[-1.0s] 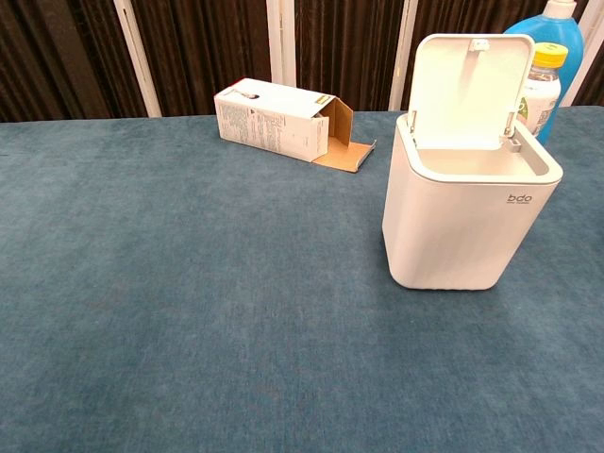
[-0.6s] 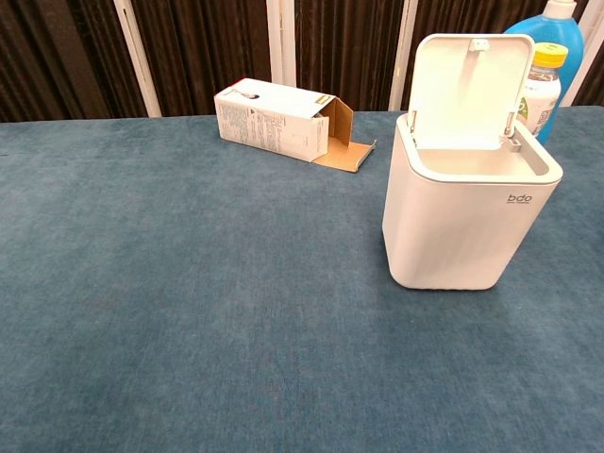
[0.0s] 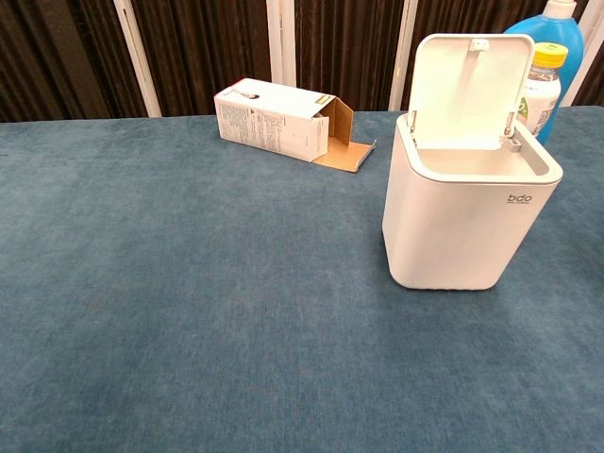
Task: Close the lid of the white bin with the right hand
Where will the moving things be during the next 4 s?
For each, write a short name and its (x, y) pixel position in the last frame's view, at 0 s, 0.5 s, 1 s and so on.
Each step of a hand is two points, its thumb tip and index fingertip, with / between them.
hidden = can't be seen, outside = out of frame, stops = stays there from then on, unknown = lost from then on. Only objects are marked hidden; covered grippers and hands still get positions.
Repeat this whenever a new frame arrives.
white bin lid: (469, 91) (469, 91) (469, 91) (471, 91) (478, 104) (477, 134) (474, 147) stops
right hand: outside outside (563, 23)/(513, 1) (552, 45)/(498, 34) (559, 86)/(498, 75) (555, 143)/(488, 134) (545, 180)/(478, 166) (540, 179)/(474, 165) outside

